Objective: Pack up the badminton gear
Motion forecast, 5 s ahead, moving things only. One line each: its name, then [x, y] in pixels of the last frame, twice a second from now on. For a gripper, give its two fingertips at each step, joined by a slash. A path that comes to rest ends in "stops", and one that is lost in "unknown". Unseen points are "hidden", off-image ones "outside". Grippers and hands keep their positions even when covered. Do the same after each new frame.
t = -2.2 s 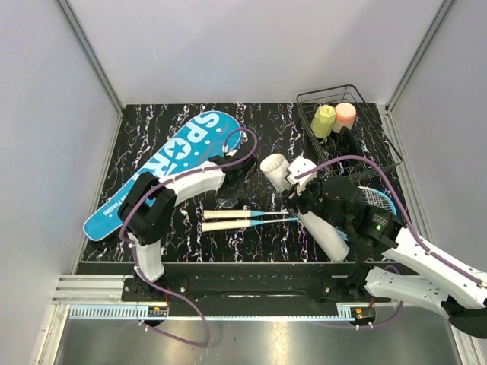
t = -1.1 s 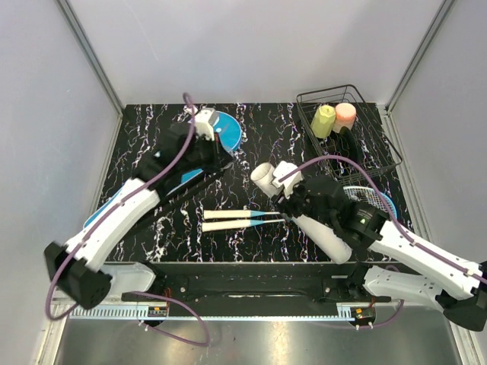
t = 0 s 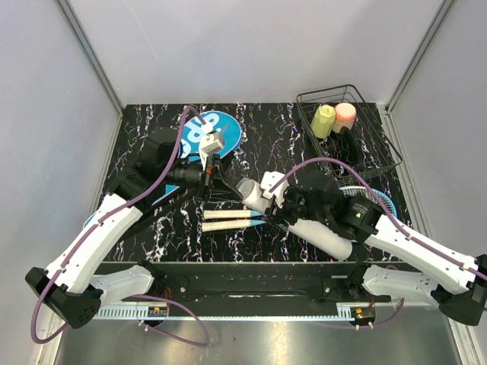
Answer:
white shuttlecock tube: [294, 219] [294, 220] [295, 224] [294, 227] [291, 230] [288, 227] [285, 226] [285, 225] [285, 223] [284, 220] [281, 213]
clear plastic tube lid: [243, 188] [245, 190] [246, 201] [247, 213] [247, 224] [248, 222] [248, 222] [248, 220] [248, 217] [249, 210] [251, 193]
robot's left gripper: [243, 198]/[243, 198] [247, 203]/[247, 203] [249, 213]/[249, 213] [252, 226]/[248, 230] [253, 232]/[249, 235] [260, 229]/[257, 233] [262, 233]/[260, 237] [262, 232]/[262, 236] [263, 232]/[263, 236] [264, 225]/[261, 232] [269, 201]/[269, 215]
robot's right gripper: [263, 217]/[270, 198] [263, 221]/[268, 201] [265, 227]/[268, 207] [265, 232]/[267, 211] [263, 238]/[263, 217] [267, 233]/[268, 212] [272, 233]/[272, 213] [279, 230]/[279, 210] [278, 232]/[278, 212] [263, 227]/[266, 206] [256, 211]/[265, 192]

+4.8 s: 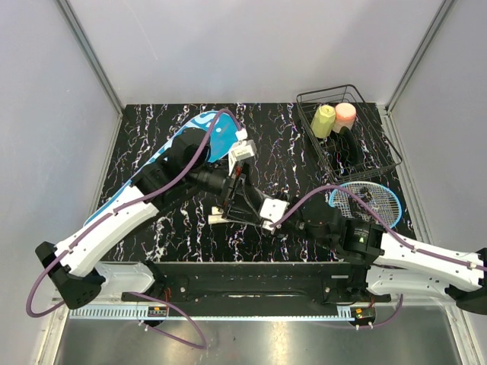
white shuttlecock tube: [282, 215] [279, 208] [276, 222] [285, 220] [295, 217] [306, 214] [309, 214] [306, 217] [296, 224] [279, 226] [274, 224]
clear plastic tube lid: [250, 198] [252, 183] [244, 185] [239, 207] [239, 224] [239, 242] [239, 245] [235, 231] [224, 200] [219, 185] [235, 202]
robot's left gripper: [267, 211]/[266, 223] [268, 192]/[271, 209] [242, 155]/[253, 172] [228, 151]/[246, 160] [233, 207]/[244, 209] [251, 238]/[256, 239] [245, 240]/[251, 242] [247, 240]/[248, 240] [241, 216]/[241, 216] [227, 198]/[227, 198] [236, 218]/[236, 218]
robot's right gripper: [259, 218]/[266, 198] [254, 207]/[265, 188] [251, 221]/[259, 201] [258, 211]/[268, 193] [294, 191]/[312, 178] [284, 205]/[298, 189] [289, 205]/[303, 189] [287, 207]/[301, 191] [278, 218]/[288, 199] [258, 232]/[262, 212] [253, 227]/[258, 207]

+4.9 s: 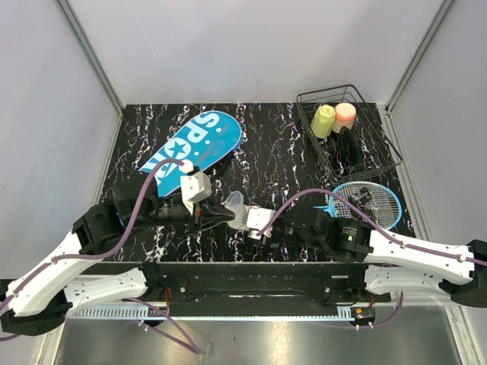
white shuttlecock tube: [274, 225] [274, 221] [276, 218] [278, 219] [279, 221] [279, 221] [281, 224] [283, 228] [285, 232] [285, 234] [282, 236]
clear plastic tube lid: [234, 202] [240, 203] [242, 202] [245, 204] [246, 208] [247, 211] [247, 214] [247, 221] [248, 228] [248, 231] [244, 236]
robot's left gripper: [236, 216]/[236, 216] [244, 219]/[244, 219] [246, 218]/[246, 218] [249, 222]/[249, 222] [249, 225]/[249, 225] [247, 237]/[247, 237] [249, 234]/[249, 234] [251, 238]/[251, 238] [251, 242]/[251, 242] [252, 244]/[251, 248] [253, 244]/[252, 248]
robot's right gripper: [253, 229]/[258, 209] [253, 224]/[259, 204] [255, 222]/[261, 202] [256, 223]/[262, 203] [257, 224]/[263, 204] [258, 222]/[265, 202] [257, 228]/[261, 208] [258, 233]/[262, 212] [258, 238]/[260, 217] [256, 241]/[257, 219] [254, 246]/[253, 224]

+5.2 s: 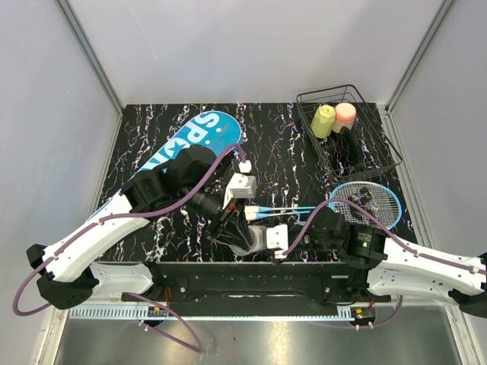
white shuttlecock tube: [280, 237] [270, 230] [263, 226] [261, 225] [259, 225] [260, 221] [262, 217] [263, 217] [264, 217] stops
clear plastic tube lid: [241, 240] [241, 220] [242, 209] [247, 209] [251, 210] [255, 202] [258, 195] [261, 195] [263, 195] [266, 196] [268, 198]
robot's left gripper: [253, 244]/[252, 248] [254, 225]/[253, 234] [261, 205]/[262, 215] [269, 202]/[270, 212] [273, 196]/[275, 206] [266, 177]/[272, 186] [269, 173]/[276, 181] [271, 173]/[279, 180] [260, 170]/[270, 174] [257, 171]/[269, 176] [262, 168]/[281, 177]
robot's right gripper: [255, 247]/[254, 226] [247, 241]/[249, 219] [242, 227]/[249, 206] [239, 231]/[245, 209] [239, 228]/[247, 207] [241, 218]/[251, 198] [242, 215]/[252, 196] [243, 216]/[253, 197] [244, 216]/[254, 197] [243, 219]/[252, 199] [248, 219]/[258, 199]

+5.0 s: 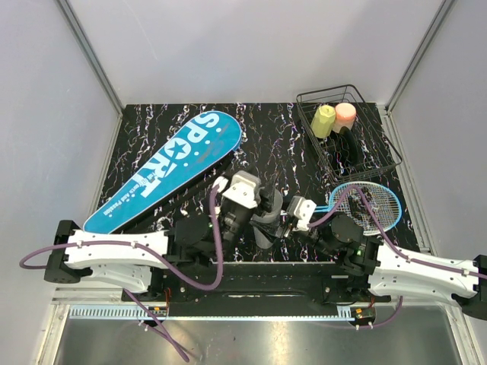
white shuttlecock tube: [267, 217] [265, 215] [262, 214] [261, 212] [266, 201] [267, 197] [267, 197] [266, 197] [261, 198] [256, 198] [254, 200]
clear plastic tube lid: [269, 198] [266, 195] [261, 193] [260, 190] [267, 174] [269, 167] [271, 166] [272, 167] [269, 168] [265, 170] [266, 175]
robot's left gripper: [262, 167]/[281, 177] [260, 162]/[282, 176] [249, 157]/[280, 175] [213, 149]/[243, 161] [209, 188]/[232, 200] [242, 196]/[259, 218] [257, 187]/[274, 212] [262, 190]/[274, 209] [255, 192]/[269, 208] [247, 191]/[260, 208] [247, 194]/[260, 211]
robot's right gripper: [248, 219]/[258, 199] [247, 215]/[258, 196] [244, 214]/[255, 195] [244, 209]/[256, 191] [249, 194]/[265, 179] [251, 186]/[268, 174] [251, 186]/[268, 174] [252, 187]/[270, 175] [254, 201]/[278, 182] [290, 184]/[316, 168] [265, 162]/[295, 145]

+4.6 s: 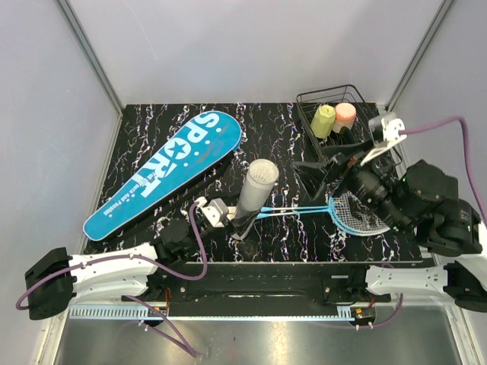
white shuttlecock tube: [254, 198] [254, 201] [253, 202] [242, 184] [230, 167] [235, 151] [266, 147] [284, 146] [292, 148] [300, 150] [301, 150]
clear plastic tube lid: [263, 170] [266, 176] [265, 177] [243, 143] [222, 109] [218, 90] [255, 95] [275, 99] [282, 104] [288, 108] [289, 109]
robot's left gripper: [246, 192]/[260, 209] [247, 194]/[260, 211] [247, 194]/[260, 212] [246, 194]/[259, 211] [237, 174]/[253, 183] [233, 141]/[246, 134] [270, 135]/[279, 127] [271, 139]/[286, 129] [210, 158]/[231, 156] [182, 187]/[205, 185] [198, 178]/[216, 178]
robot's right gripper: [290, 163]/[318, 148] [266, 163]/[295, 148] [263, 182]/[286, 167] [261, 179]/[285, 164] [304, 167]/[332, 156] [282, 195]/[309, 187] [288, 217]/[315, 216] [283, 217]/[310, 215] [263, 208]/[289, 200] [245, 217]/[268, 207] [248, 224]/[269, 216]

